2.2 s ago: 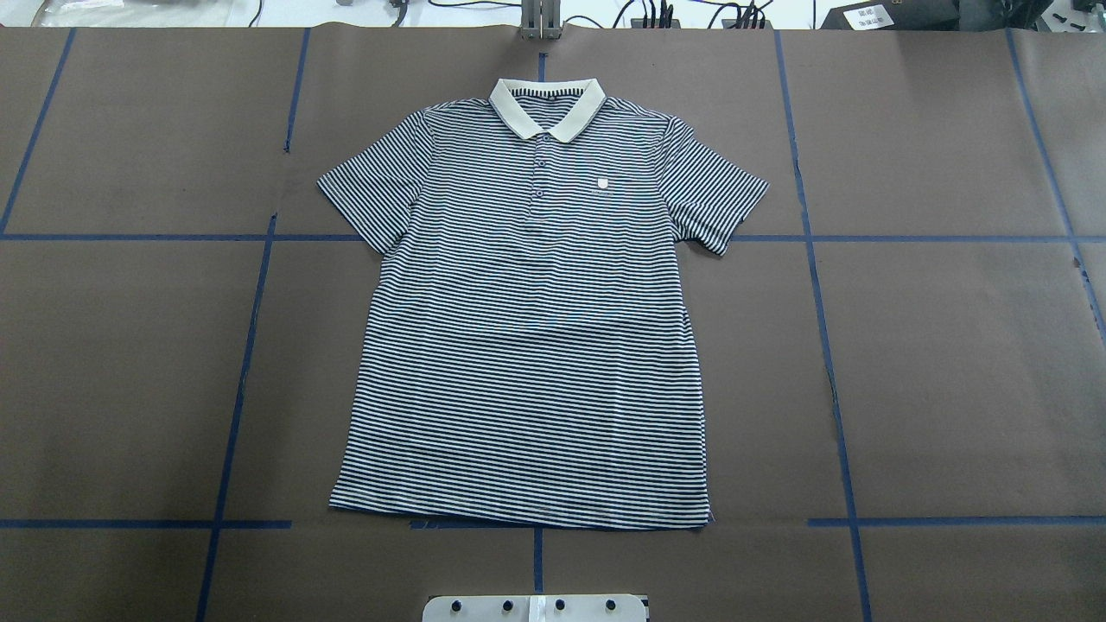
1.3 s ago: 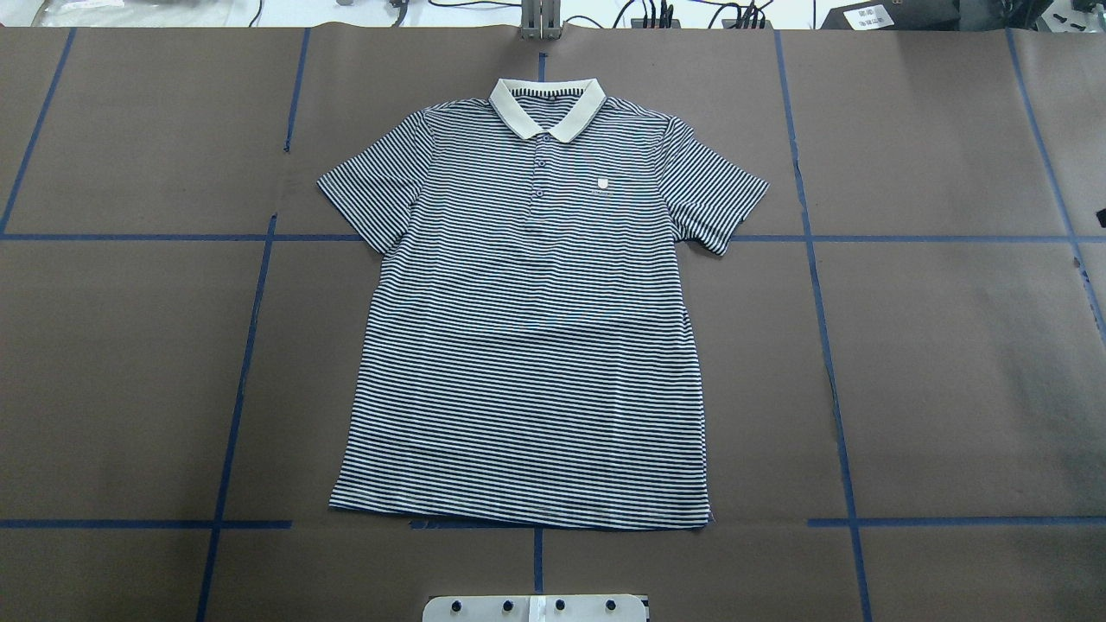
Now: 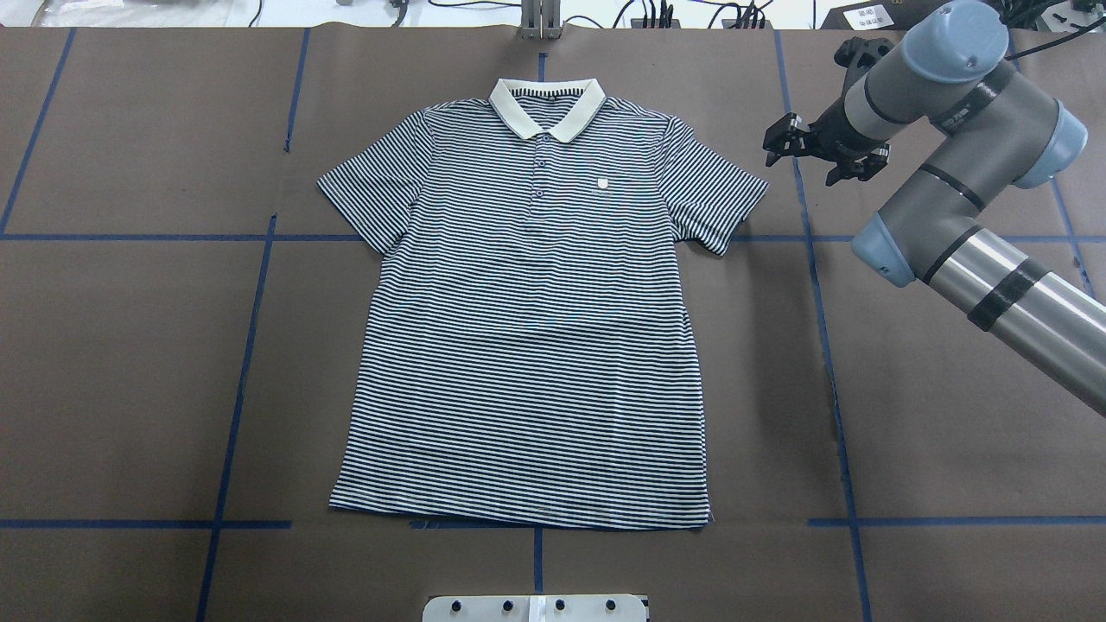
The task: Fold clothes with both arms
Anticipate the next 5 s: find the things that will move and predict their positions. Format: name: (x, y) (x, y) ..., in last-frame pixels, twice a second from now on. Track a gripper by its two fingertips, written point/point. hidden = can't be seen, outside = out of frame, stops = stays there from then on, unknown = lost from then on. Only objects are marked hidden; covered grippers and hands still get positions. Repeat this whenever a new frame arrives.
robot's left gripper: outside outside outside outside outside outside outside outside outside outside (65, 200)/(116, 203)
robot's right gripper: (770, 164)/(824, 181) (745, 174)/(797, 188) (743, 180)/(789, 193) (752, 188)/(772, 194) (750, 181)/(750, 181) (740, 181)/(741, 181) (698, 188)/(698, 188) (631, 158)/(632, 158) (608, 151)/(608, 151) (575, 142)/(603, 152) (587, 128)/(644, 150)

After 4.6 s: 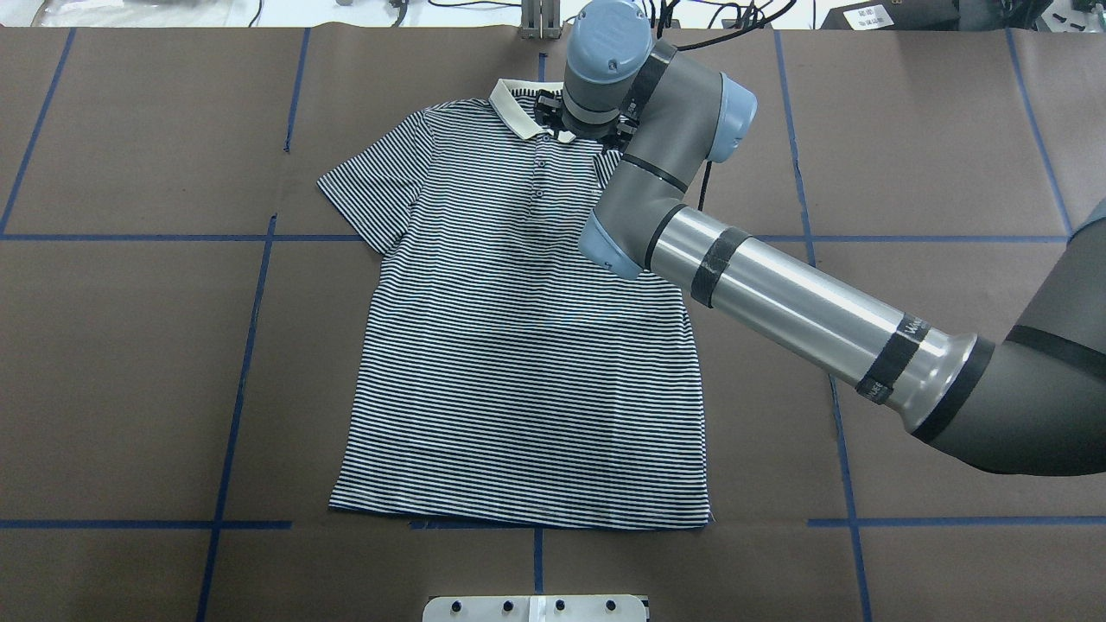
robot's left gripper: outside (146, 194)/(202, 195) (274, 165)/(330, 166) (291, 162)/(338, 165) (307, 176)/(340, 179) (322, 179)/(337, 180) (331, 182)/(337, 182) (371, 166)/(372, 166) (453, 176)/(454, 176) (469, 170)/(471, 170) (460, 180)/(495, 177)
robot's right gripper: (563, 134)/(603, 148) (626, 132)/(684, 155) (737, 152)/(795, 171) (751, 155)/(810, 173) (750, 154)/(810, 171) (751, 154)/(810, 170) (751, 154)/(810, 171) (750, 154)/(810, 171) (750, 158)/(809, 175) (751, 162)/(810, 178) (721, 178)/(779, 198)

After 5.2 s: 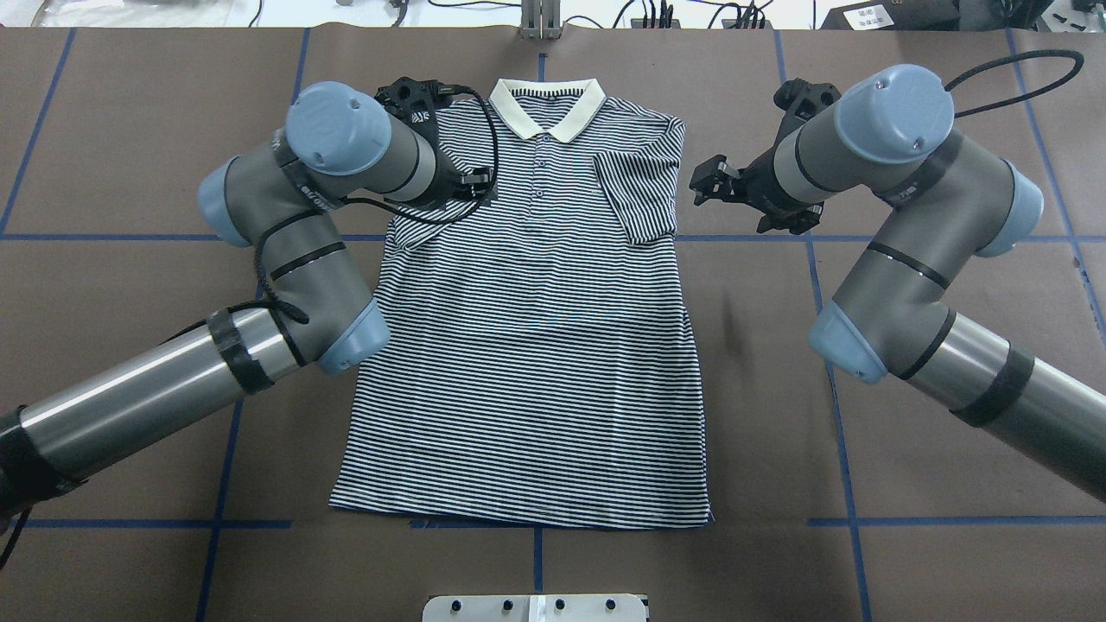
robot's left gripper: (447, 204)/(488, 200) (420, 238)/(461, 234) (417, 241)/(460, 237) (409, 250)/(452, 246) (406, 253)/(450, 249) (407, 252)/(451, 248) (403, 254)/(448, 250) (397, 333)/(443, 325) (345, 474)/(392, 464) (323, 501)/(369, 493) (324, 504)/(363, 497)
robot's right gripper: (700, 206)/(757, 231) (685, 335)/(737, 372) (683, 431)/(731, 474) (674, 480)/(720, 526) (669, 496)/(712, 537) (680, 498)/(717, 534) (697, 509)/(701, 513) (694, 501)/(695, 502) (703, 516)/(704, 517) (712, 522)/(713, 523) (712, 522)/(713, 524)

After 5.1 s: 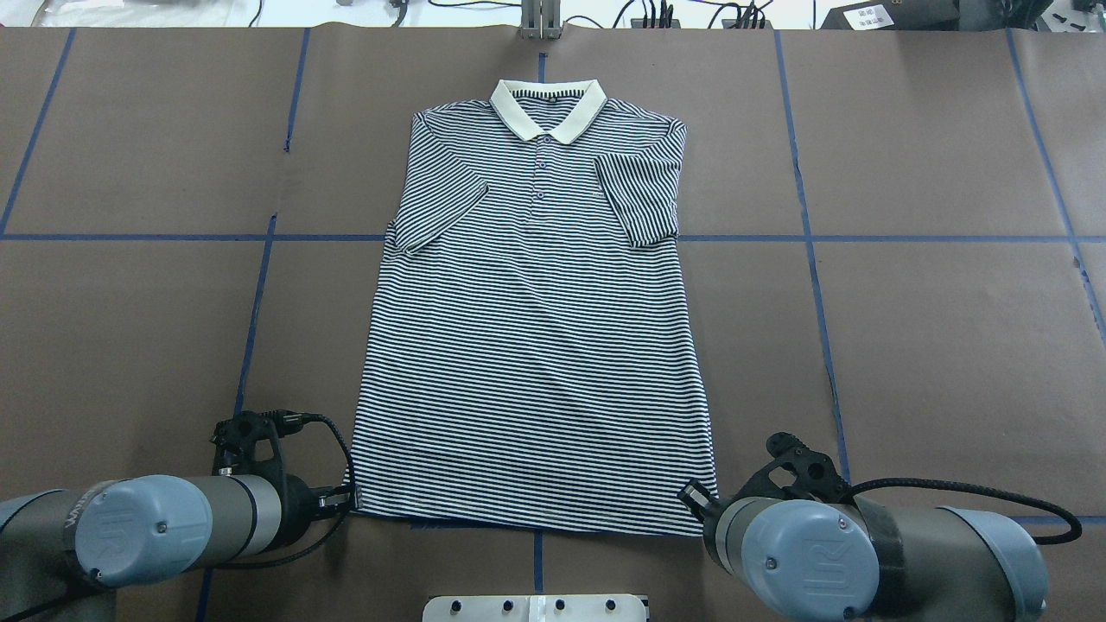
striped polo shirt: (536, 320) (536, 320) (537, 322) (545, 340) (553, 344) (555, 278) (552, 253) (550, 242) stops
robot's left gripper: (325, 505)/(362, 498) (334, 508)/(355, 504) (347, 507)/(348, 507) (341, 544)/(342, 544) (357, 498)/(357, 498) (397, 296)/(397, 296) (391, 203)/(392, 203) (396, 174)/(396, 174) (403, 170)/(404, 170) (392, 176)/(395, 175) (387, 179)/(390, 178)
robot's right gripper: (712, 523)/(713, 524) (713, 522)/(714, 524) (714, 523)/(715, 524) (744, 558)/(745, 559) (766, 472)/(768, 473) (723, 300)/(724, 301) (698, 188)/(699, 188) (701, 155)/(701, 155) (701, 154)/(703, 156) (690, 145)/(705, 158) (674, 150)/(696, 168)

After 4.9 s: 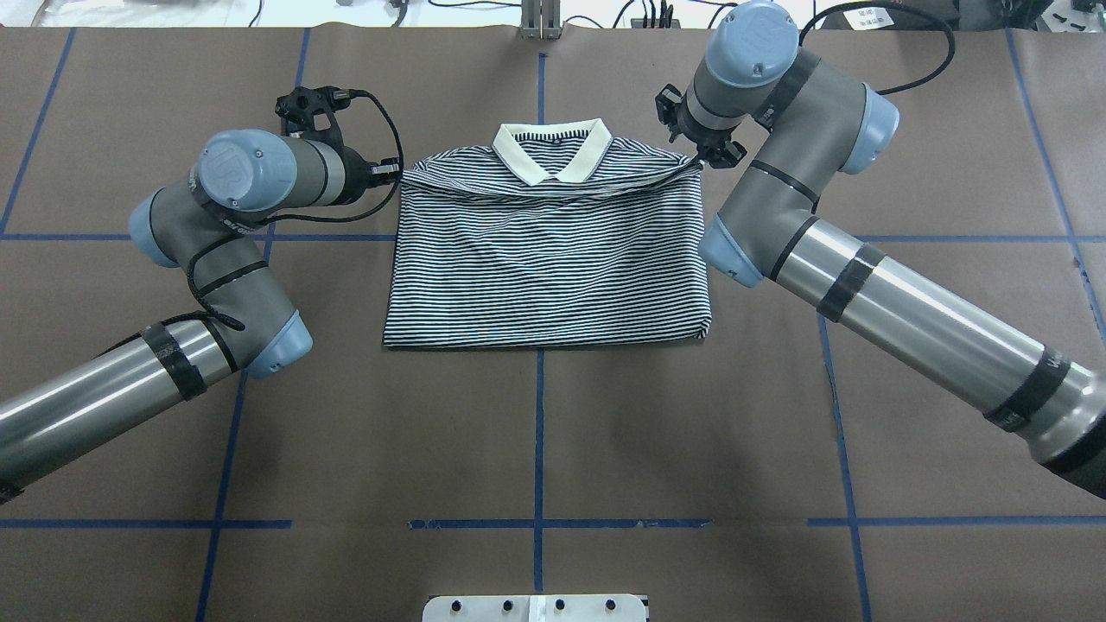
striped polo shirt: (550, 242) (550, 242) (550, 242) (550, 242) (549, 242) (574, 287) (614, 372) (631, 415) (635, 421) stops
robot's left gripper: (387, 179)/(390, 178) (391, 175)/(396, 174) (393, 173)/(398, 172) (394, 172)/(399, 171) (393, 173)/(399, 171) (397, 173)/(403, 172) (417, 188)/(425, 186) (412, 233)/(421, 229) (421, 332)/(439, 323) (425, 398)/(450, 385) (414, 406)/(443, 391)
robot's right gripper: (676, 145)/(697, 163) (684, 246)/(712, 269) (689, 292)/(722, 319) (688, 299)/(720, 324) (694, 318)/(698, 321) (692, 383)/(693, 383) (740, 537)/(741, 538) (740, 578)/(754, 587) (771, 412)/(820, 461) (799, 328)/(852, 387) (797, 326)/(850, 384)

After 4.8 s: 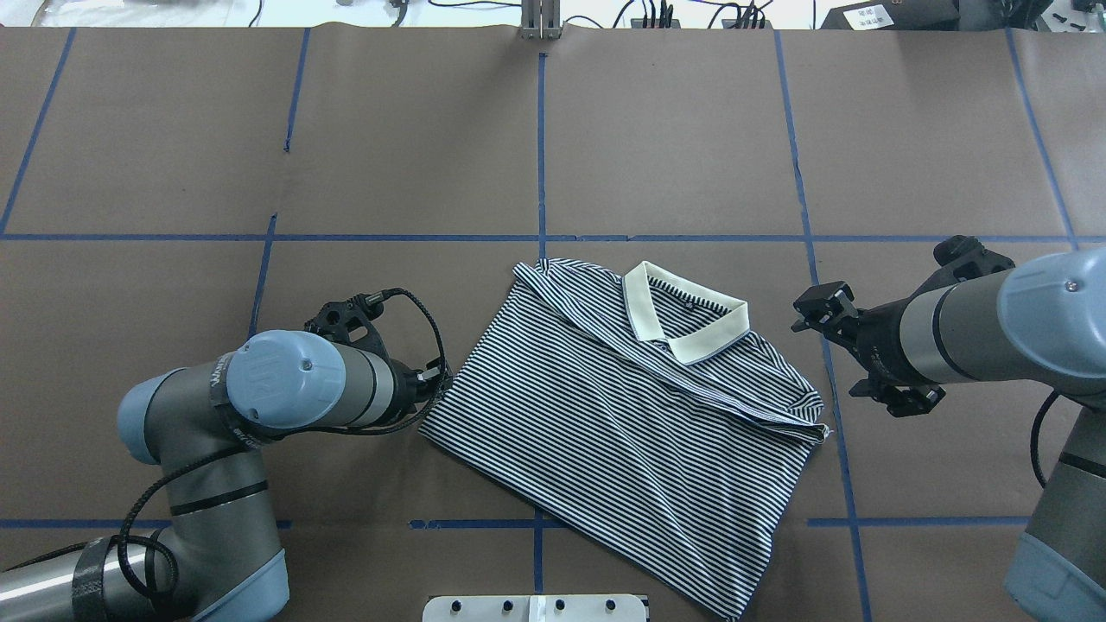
striped polo shirt: (636, 423) (636, 423) (636, 423) (636, 423) (636, 423) (618, 411) (570, 378) (537, 351) (526, 337) (515, 323) (515, 323)
robot's left gripper: (418, 404)/(444, 390) (410, 411)/(440, 395) (411, 421)/(440, 406) (422, 422)/(436, 414) (428, 418)/(429, 418) (409, 379)/(410, 379) (391, 258)/(391, 258) (409, 163)/(409, 163) (405, 148)/(416, 145) (362, 158)/(374, 154) (343, 167)/(355, 163)
robot's right gripper: (798, 327)/(851, 385) (797, 326)/(849, 384) (796, 327)/(849, 385) (797, 326)/(850, 384) (797, 327)/(850, 384) (792, 324)/(844, 382) (783, 320)/(836, 378) (767, 312)/(819, 370) (729, 304)/(781, 360) (629, 324)/(692, 359) (568, 349)/(636, 362)

